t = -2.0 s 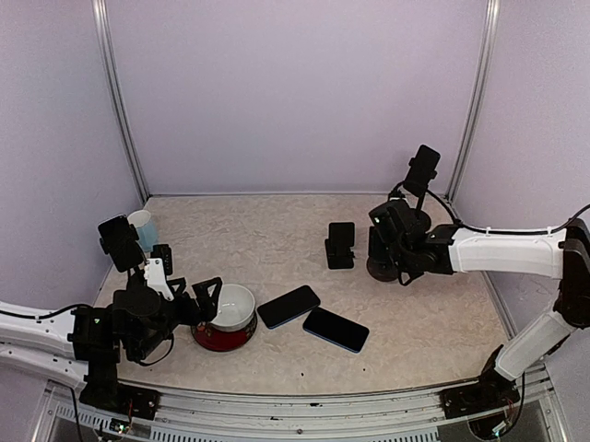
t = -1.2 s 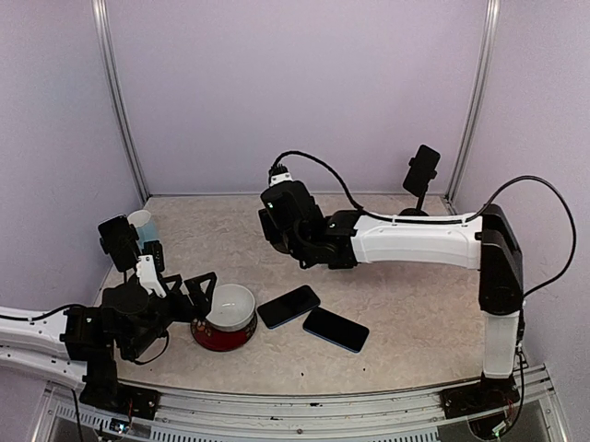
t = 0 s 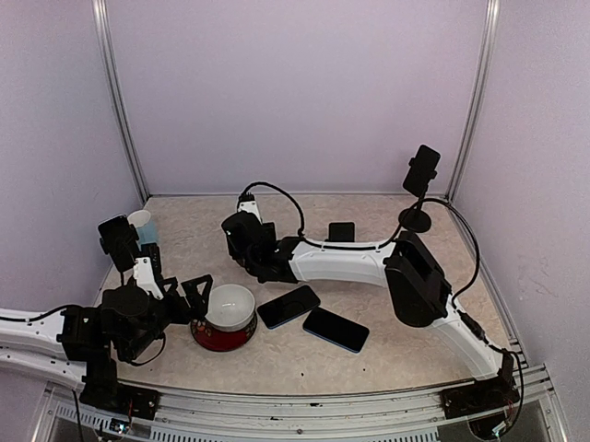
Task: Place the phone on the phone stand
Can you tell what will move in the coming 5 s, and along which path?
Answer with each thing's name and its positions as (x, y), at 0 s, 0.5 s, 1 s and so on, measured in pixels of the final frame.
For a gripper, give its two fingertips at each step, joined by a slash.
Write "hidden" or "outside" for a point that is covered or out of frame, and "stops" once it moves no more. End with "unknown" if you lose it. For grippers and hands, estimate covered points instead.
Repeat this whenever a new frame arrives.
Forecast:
robot's left gripper: (177, 280)/(210, 278) (175, 279)/(208, 276) (173, 280)/(206, 277) (173, 280)/(206, 277) (173, 280)/(206, 277) (174, 281)/(208, 279) (175, 277)/(211, 279) (166, 269)/(201, 272) (171, 273)/(205, 278) stops
robot's right gripper: (238, 231)/(264, 228) (241, 232)/(266, 231) (239, 232)/(268, 230) (230, 233)/(265, 228) (234, 208)/(273, 196) (279, 250)/(312, 226) (311, 291)/(340, 264) (317, 322)/(343, 294) (311, 329)/(334, 300) (312, 340)/(333, 310) (308, 342)/(328, 311)

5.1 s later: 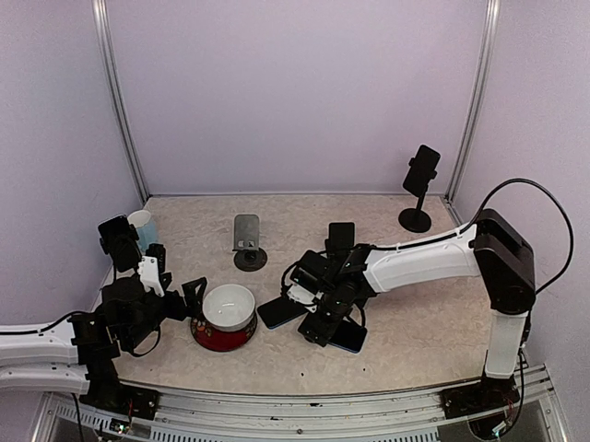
black phone with blue edge: (334, 331) (334, 332) (336, 326) (336, 318) (333, 310) (338, 286) (347, 250) (348, 231) (342, 228) stops
robot's right gripper: (309, 340)/(326, 313) (309, 337)/(324, 315) (312, 326)/(329, 304) (314, 315)/(332, 294) (312, 307)/(331, 287) (318, 283)/(341, 265) (329, 238)/(357, 226) (342, 214)/(370, 210) (329, 212)/(356, 209) (331, 215)/(357, 214) (333, 216)/(359, 217)

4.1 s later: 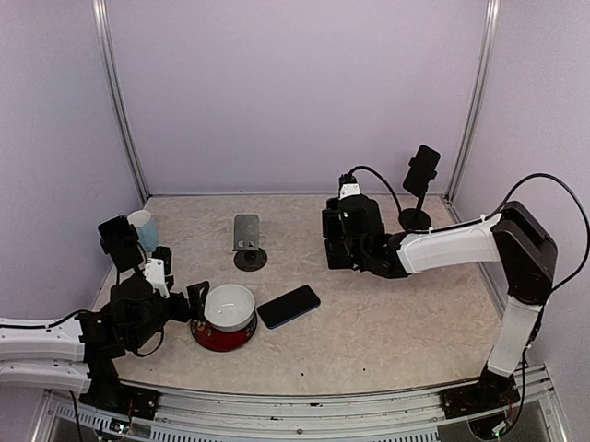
robot's right gripper: (329, 211)/(356, 209) (331, 215)/(357, 215) (333, 216)/(359, 217) (330, 215)/(355, 216) (329, 215)/(354, 216) (325, 216)/(355, 217) (321, 218)/(355, 219) (320, 219)/(355, 219) (321, 219)/(355, 220) (321, 220)/(356, 221) (323, 226)/(357, 226)

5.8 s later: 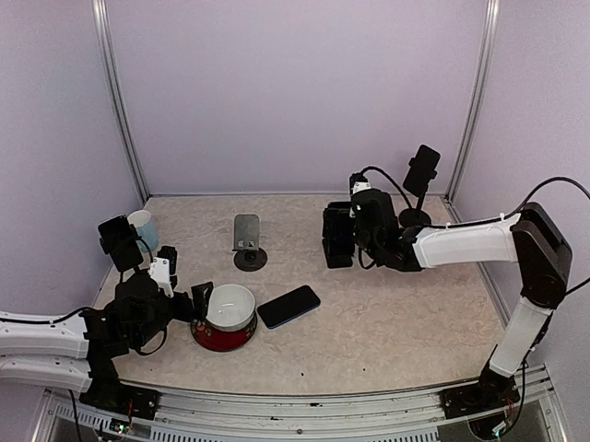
robot's left gripper: (177, 278)/(211, 284) (179, 276)/(212, 286) (185, 272)/(220, 288) (183, 271)/(219, 288) (192, 273)/(229, 293) (205, 276)/(242, 299) (199, 272)/(236, 292) (192, 271)/(227, 290) (196, 274)/(232, 295) (199, 277)/(235, 298) (203, 280)/(240, 303)
robot's right gripper: (325, 214)/(361, 215) (315, 256)/(350, 244) (271, 277)/(303, 256) (272, 289)/(301, 267) (279, 297)/(308, 275) (284, 316)/(311, 291) (267, 307)/(292, 279) (266, 312)/(289, 284) (276, 324)/(297, 295) (287, 289)/(311, 264) (288, 296)/(308, 268)

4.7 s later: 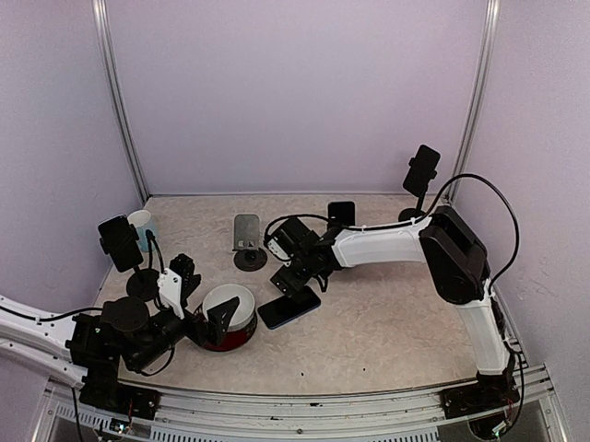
black phone with blue edge: (289, 307) (287, 321) (285, 335) (283, 338) (282, 341) (280, 343) (280, 343) (281, 342) (283, 340) (284, 338) (285, 336)
robot's left gripper: (201, 278)/(238, 300) (205, 278)/(242, 301) (211, 280)/(248, 306) (214, 281)/(251, 307) (212, 280)/(249, 305) (211, 279)/(248, 304) (211, 279)/(247, 303) (209, 279)/(246, 303) (222, 293)/(258, 318) (228, 298)/(264, 323) (210, 278)/(246, 300)
robot's right gripper: (282, 286)/(306, 261) (293, 307)/(311, 276) (294, 325)/(308, 292) (310, 343)/(324, 312) (285, 348)/(301, 312) (275, 348)/(293, 313) (264, 353)/(282, 319) (268, 352)/(287, 317) (272, 350)/(291, 317) (271, 350)/(290, 317) (283, 348)/(303, 316)

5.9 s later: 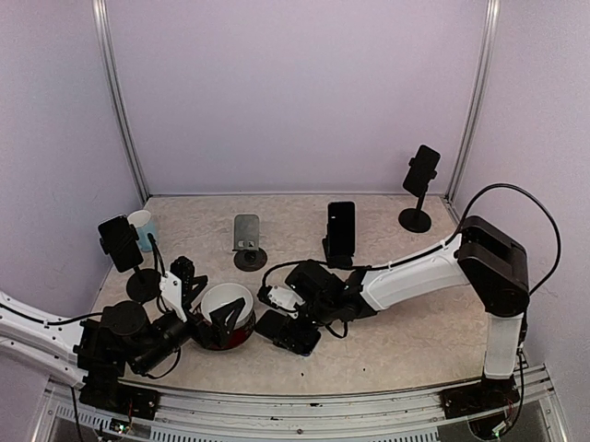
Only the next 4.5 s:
black phone with blue edge: (288, 332) (288, 331) (289, 328) (291, 326) (308, 317) (325, 307) (315, 290) (307, 292) stops
robot's left gripper: (208, 279)/(243, 301) (208, 279)/(244, 302) (210, 277)/(247, 300) (209, 274)/(245, 296) (215, 278)/(251, 298) (227, 272)/(255, 278) (240, 277)/(262, 274) (253, 279)/(271, 276) (250, 282)/(268, 276) (253, 285)/(270, 274)
robot's right gripper: (277, 344)/(295, 314) (274, 338)/(291, 310) (277, 340)/(293, 310) (281, 336)/(294, 314) (310, 339)/(324, 315) (310, 320)/(327, 292) (297, 303)/(316, 276) (289, 304)/(302, 282) stops

